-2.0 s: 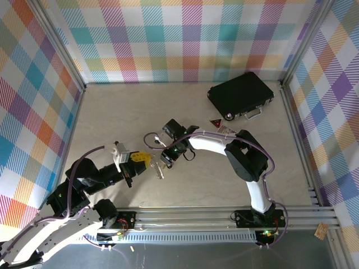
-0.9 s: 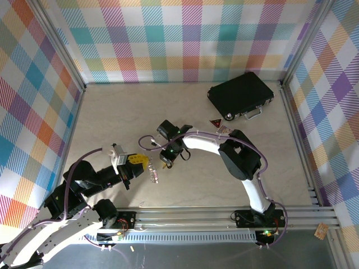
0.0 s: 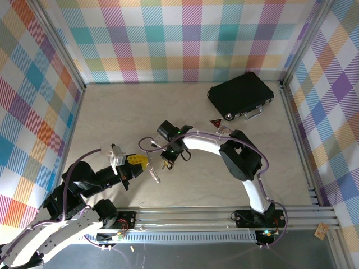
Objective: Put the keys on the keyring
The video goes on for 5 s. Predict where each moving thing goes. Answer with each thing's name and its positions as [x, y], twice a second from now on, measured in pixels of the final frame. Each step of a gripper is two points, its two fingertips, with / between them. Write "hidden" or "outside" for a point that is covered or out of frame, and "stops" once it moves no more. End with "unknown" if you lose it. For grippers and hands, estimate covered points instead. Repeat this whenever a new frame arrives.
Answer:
metal keyring plate with rings: [152, 170] [154, 172] [163, 174] [174, 173] [177, 172] stops
small dark-headed key: [167, 167] [175, 164] [177, 163] [181, 166] [182, 167] [183, 167] [183, 166] stops
robot's left gripper: [148, 158]/[148, 158] [150, 160]/[150, 160] [160, 162]/[160, 162] [172, 162]/[172, 162] [177, 159]/[177, 160] stops
robot's right gripper: [166, 159]/[166, 159] [169, 159]/[169, 158] [180, 158]/[180, 158] [184, 160]/[184, 159] [189, 162]/[189, 162] [186, 162]/[186, 162] [185, 161]/[185, 161] stops

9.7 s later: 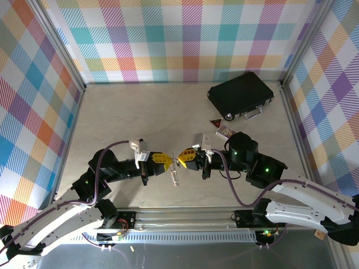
small dark-headed key: [178, 163] [177, 164] [176, 165] [176, 167] [175, 170] [174, 172] [174, 171] [175, 171] [176, 173] stops
robot's right gripper: [179, 159]/[179, 158] [179, 159]/[179, 159] [177, 160]/[177, 160] [177, 162]/[177, 161] [175, 164]/[175, 164] [176, 167]/[176, 167] [177, 169]/[177, 165] [183, 167]/[184, 159] [180, 170]/[180, 162] [176, 170]/[177, 163] [175, 168]/[175, 167]

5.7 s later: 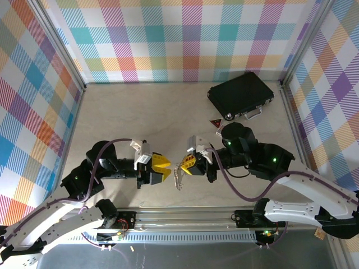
metal keyring plate with rings: [178, 175] [180, 179] [179, 179] [181, 182] [180, 180] [178, 178] [176, 186] [181, 182] stops
small dark-headed key: [179, 177] [181, 180] [181, 181] [183, 185] [182, 182] [180, 180] hidden hidden hidden hidden hidden
robot's left gripper: [171, 164]/[171, 171] [176, 167]/[176, 174] [180, 172]/[180, 176] [180, 174]/[180, 174] [179, 170]/[179, 170] [180, 167]/[180, 167] [180, 168]/[180, 168] [175, 163]/[175, 169] [178, 168]/[178, 174] stops
robot's right gripper: [182, 167]/[182, 166] [185, 174]/[185, 174] [184, 175]/[184, 175] [183, 175]/[183, 174] [183, 176]/[184, 167] [181, 171]/[182, 163] [181, 167]/[181, 167] [181, 169]/[181, 168] [182, 171]/[182, 170] stops

